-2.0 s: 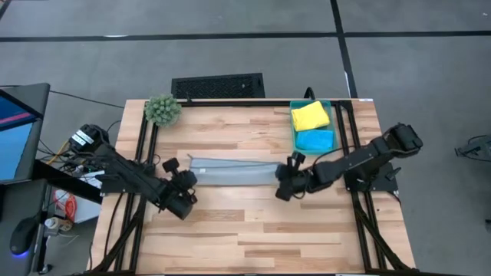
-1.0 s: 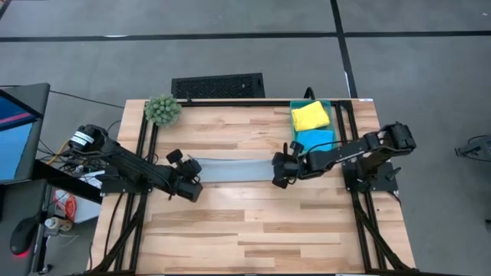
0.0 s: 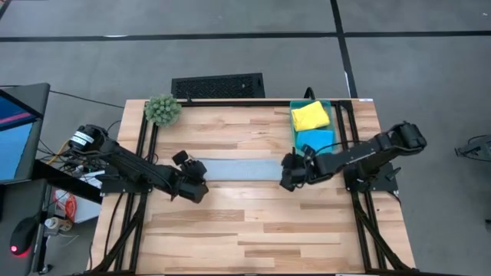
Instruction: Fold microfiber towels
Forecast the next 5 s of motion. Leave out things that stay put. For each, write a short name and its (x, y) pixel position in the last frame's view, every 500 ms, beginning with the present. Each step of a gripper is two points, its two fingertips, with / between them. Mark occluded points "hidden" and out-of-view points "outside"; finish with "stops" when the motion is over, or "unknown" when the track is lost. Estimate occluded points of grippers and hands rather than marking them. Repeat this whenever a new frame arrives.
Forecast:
gray microfiber towel: (236, 169) (234, 169) (232, 168) (229, 167) (225, 168) (223, 172) (224, 175) (225, 178) (223, 180) (218, 181) (212, 182)
robot's left gripper: (200, 163)/(204, 170) (205, 168)/(208, 175) (200, 169)/(203, 175) (188, 162)/(192, 168) (210, 167)/(214, 173) (246, 185)/(247, 193) (265, 188)/(266, 195) (262, 188)/(263, 192) (256, 226)/(256, 226) (242, 242)/(242, 242) (218, 196)/(218, 196)
robot's right gripper: (286, 164)/(289, 159) (297, 187)/(300, 182) (292, 191)/(294, 186) (270, 169)/(273, 165) (265, 167)/(268, 164) (263, 177)/(266, 174) (274, 180)/(277, 175) (275, 188)/(278, 183) (272, 200)/(274, 195) (260, 209)/(261, 203) (258, 201)/(259, 196)

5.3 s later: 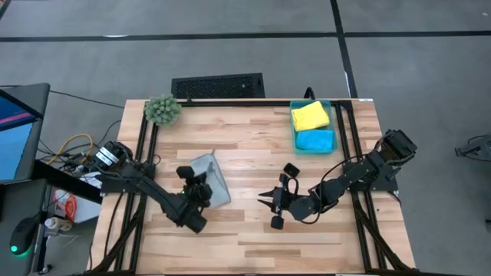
gray microfiber towel: (209, 182) (209, 179) (209, 176) (211, 175) (217, 179) (219, 180) stops
robot's left gripper: (207, 174)/(207, 174) (200, 165)/(201, 165) (206, 162)/(207, 163) (204, 160)/(205, 161) (212, 164)/(214, 168) (218, 160)/(222, 169) (219, 181)/(222, 191) (221, 186)/(222, 191) (221, 191)/(222, 195) (224, 184)/(225, 189) (201, 160)/(207, 165)
robot's right gripper: (258, 200)/(259, 194) (258, 199)/(259, 193) (258, 198)/(259, 192) (254, 196)/(255, 190) (248, 188)/(249, 180) (244, 173)/(246, 163) (234, 163)/(235, 156) (223, 166)/(224, 161) (223, 157)/(225, 152) (237, 168)/(238, 163) (250, 192)/(251, 186)

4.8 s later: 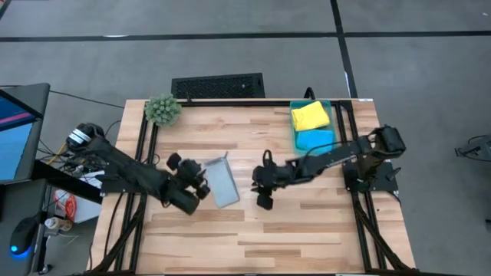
gray microfiber towel: (221, 182) (221, 182) (221, 182) (222, 182) (229, 186) (232, 192) (232, 200) (234, 203) stops
robot's left gripper: (203, 166)/(207, 170) (203, 156)/(211, 164) (203, 158)/(211, 165) (209, 163)/(215, 171) (219, 172)/(221, 173) (226, 175)/(227, 176) (228, 188)/(229, 188) (234, 190)/(234, 192) (236, 195)/(236, 196) stops
robot's right gripper: (252, 188)/(253, 183) (251, 199)/(253, 191) (252, 201)/(253, 192) (251, 201)/(253, 192) (252, 202)/(254, 194) (254, 208)/(256, 199) (255, 210)/(257, 201) (257, 211)/(259, 201) (254, 202)/(260, 189) (249, 207)/(253, 192) (246, 210)/(245, 193)

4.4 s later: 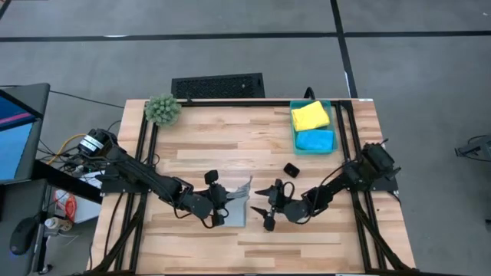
gray microfiber towel: (235, 206) (235, 206) (235, 205) (239, 196) (263, 165) (302, 130) (306, 130) (307, 130) (319, 126) (330, 121) (342, 117)
robot's left gripper: (235, 195)/(235, 197) (235, 196)/(235, 198) (235, 195)/(236, 197) (236, 194)/(236, 196) (226, 170)/(229, 180) (219, 162)/(223, 173) (218, 165)/(222, 176) (216, 165)/(220, 176) (216, 157)/(220, 168) stops
robot's right gripper: (251, 206)/(256, 191) (245, 208)/(245, 192) (239, 206)/(237, 189) (238, 198)/(238, 196) (263, 158)/(264, 157) (304, 128)/(305, 128) (311, 128)/(312, 128) (313, 128)/(314, 127) (320, 117)/(321, 117) (337, 116)/(338, 116) (342, 116)/(342, 115)

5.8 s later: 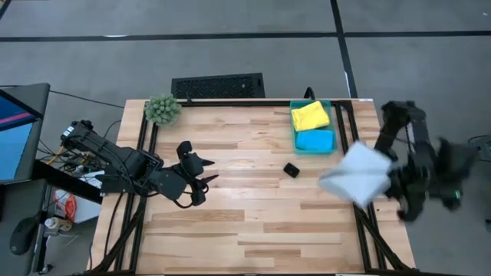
gray microfiber towel: (357, 174) (326, 146) (310, 128) (317, 126) (324, 123) (327, 123) (329, 124) (329, 126) (319, 133) (312, 137) (304, 139)
robot's left gripper: (214, 163)/(218, 175) (217, 169)/(220, 180) (214, 179)/(216, 191) (212, 179)/(214, 191) (211, 171)/(214, 183) (211, 170)/(214, 181) (211, 170)/(214, 181) (211, 170)/(214, 182) stops
robot's right gripper: (360, 176)/(359, 174) (302, 175)/(303, 173) (278, 162)/(278, 161) (270, 129)/(271, 128) (318, 123)/(319, 123) (337, 120)/(338, 119) (337, 120)/(338, 119) (331, 125)/(333, 125) (311, 133)/(313, 132) (301, 140)/(307, 138) (298, 140)/(309, 134)

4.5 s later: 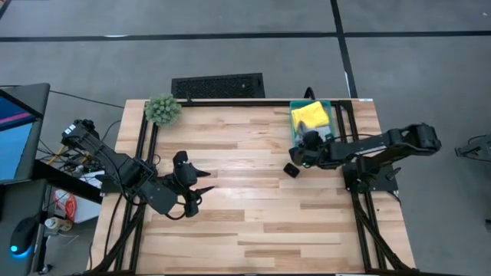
robot's right gripper: (301, 140)/(307, 138) (298, 140)/(309, 134) (312, 144)/(323, 140) (317, 141)/(328, 140) (311, 145)/(322, 143) (316, 145)/(317, 145) (332, 144)/(334, 144) (331, 142)/(336, 141) (330, 139)/(338, 138) (309, 147)/(314, 146) (307, 150)/(310, 149)

